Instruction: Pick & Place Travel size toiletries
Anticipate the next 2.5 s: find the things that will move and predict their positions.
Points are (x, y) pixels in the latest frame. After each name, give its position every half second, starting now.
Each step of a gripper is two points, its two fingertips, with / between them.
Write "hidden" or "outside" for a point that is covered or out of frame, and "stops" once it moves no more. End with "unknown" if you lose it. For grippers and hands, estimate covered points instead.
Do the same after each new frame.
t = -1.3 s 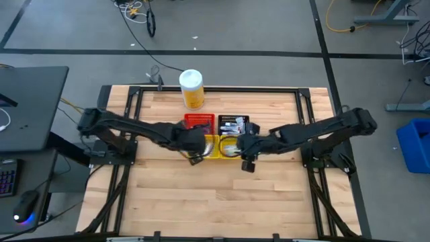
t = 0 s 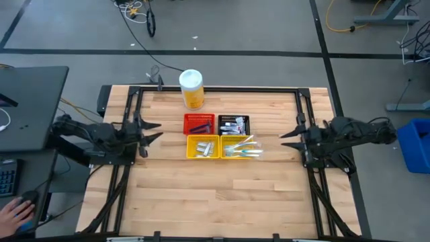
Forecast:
robot's right gripper: (280, 144)/(279, 138) (291, 140)/(290, 134) (284, 148)/(282, 142) (273, 147)/(272, 142) stops

